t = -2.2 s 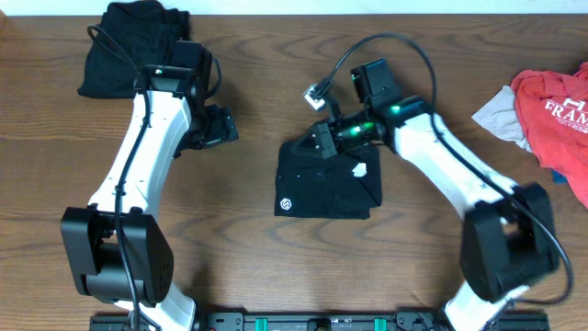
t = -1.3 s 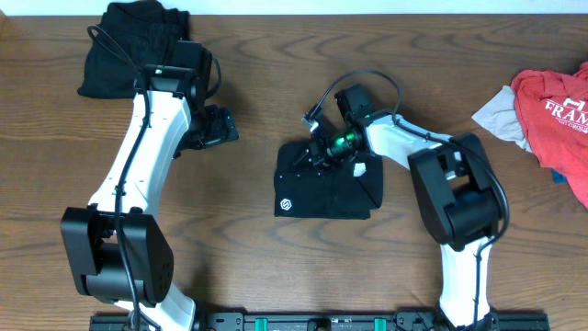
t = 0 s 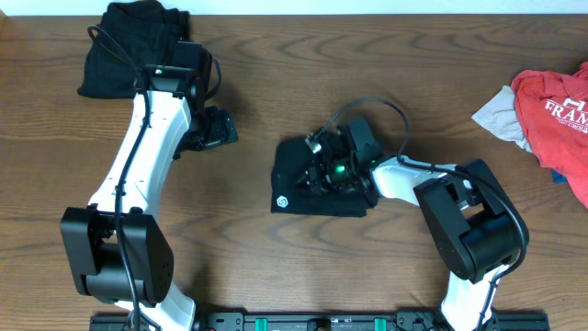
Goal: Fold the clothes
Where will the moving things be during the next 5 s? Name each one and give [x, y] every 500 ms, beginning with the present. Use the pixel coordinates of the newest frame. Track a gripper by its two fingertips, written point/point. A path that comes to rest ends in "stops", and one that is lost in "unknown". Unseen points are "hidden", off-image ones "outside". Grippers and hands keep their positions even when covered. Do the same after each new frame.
robot's left gripper: [178, 154]/[222, 141] [177, 156]/[222, 143] [188, 150]/[231, 138] [214, 145]/[255, 140] [235, 166]/[271, 160] [255, 168]/[290, 166] [256, 168]/[292, 166] [257, 164]/[293, 163] [251, 164]/[288, 163] [263, 169]/[296, 167] [268, 175]/[300, 171]
robot's right gripper: [290, 186]/[290, 186] [312, 144]/[314, 145] [320, 169]/[324, 172] [322, 131]/[328, 131] [387, 114]/[385, 97] [412, 85]/[418, 76] outside/[519, 6] [506, 108]/[558, 136] [496, 123]/[547, 149] [493, 130]/[545, 155] [492, 131]/[544, 157]

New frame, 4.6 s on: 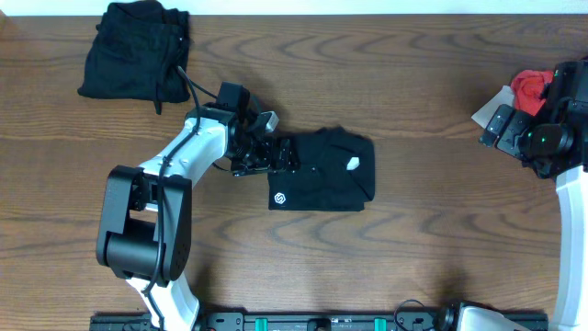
black polo shirt with white logo: [322, 171] [322, 171] [322, 171] [326, 170] [326, 158] [314, 129] [275, 83] [227, 36] [178, 8] [134, 16] [136, 34]
robot's left gripper: [263, 170]/[297, 167] [270, 176]/[302, 171] [277, 177]/[306, 170] [289, 172]/[315, 165] [300, 171]/[302, 170] [293, 140]/[294, 140] [247, 81]/[248, 81] [201, 33]/[203, 33] outside [117, 15]/[119, 13] [137, 80]/[142, 72]

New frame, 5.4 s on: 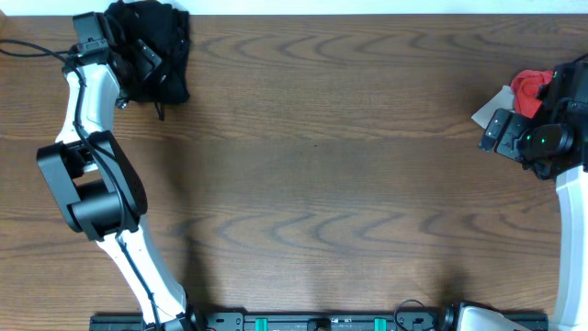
robot's left gripper: [127, 90]/[153, 61] [94, 62]/[125, 32] [82, 65]/[114, 34] [72, 24]/[84, 17] [96, 39]/[108, 36] [103, 47]/[113, 45] [109, 0]/outside [141, 33]/[151, 32] [129, 11]/[139, 10] [87, 31]/[94, 30] [100, 49]/[107, 48]

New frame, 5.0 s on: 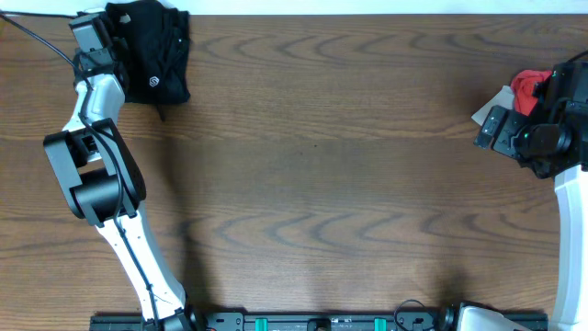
robot's left gripper: [100, 49]/[107, 48] [98, 13]/[105, 12] [144, 34]/[150, 34] [146, 33]/[153, 33] [116, 21]/[118, 21] [120, 59]/[121, 59] [118, 53]/[119, 53] [110, 16]/[112, 15] [146, 40]/[154, 39] outside [114, 15]/[168, 14]
robot's right gripper: [485, 130]/[537, 152] [485, 129]/[537, 151] [485, 129]/[537, 151] [485, 129]/[537, 151] [485, 129]/[537, 150] [484, 130]/[537, 150] [484, 130]/[536, 150] [484, 130]/[536, 150] [483, 130]/[536, 150] [483, 131]/[535, 151] [475, 138]/[527, 158]

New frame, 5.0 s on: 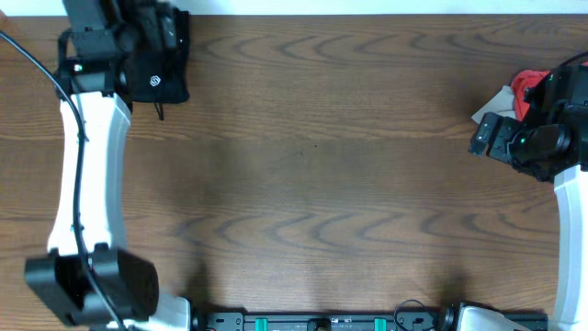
robot's left gripper: [114, 15]/[168, 14] [181, 86]/[233, 90] [201, 137]/[250, 143] [203, 157]/[250, 162] stops
robot's right gripper: [475, 138]/[527, 158] [475, 142]/[525, 165] [481, 133]/[531, 156] [481, 135]/[531, 159] [480, 137]/[531, 161] [480, 137]/[531, 161] [480, 137]/[531, 161] [494, 129]/[547, 154] [477, 138]/[527, 157] [455, 166]/[501, 175] [442, 175]/[488, 177]

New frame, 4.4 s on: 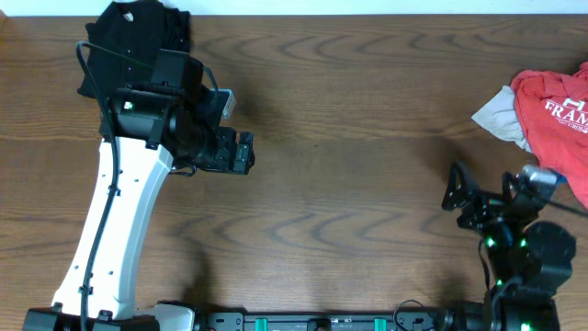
robot's left gripper: [203, 157]/[250, 162] [203, 157]/[250, 162] [203, 157]/[250, 162] [203, 157]/[250, 162] [203, 157]/[250, 162] [203, 157]/[250, 162] [203, 157]/[250, 162] [203, 157]/[250, 162] [205, 135]/[252, 142] [197, 170]/[243, 182] [183, 184]/[231, 197]
robot's right gripper: [456, 163]/[503, 173] [445, 173]/[490, 176] [439, 177]/[488, 174] [438, 177]/[490, 171] [434, 181]/[483, 181] stops

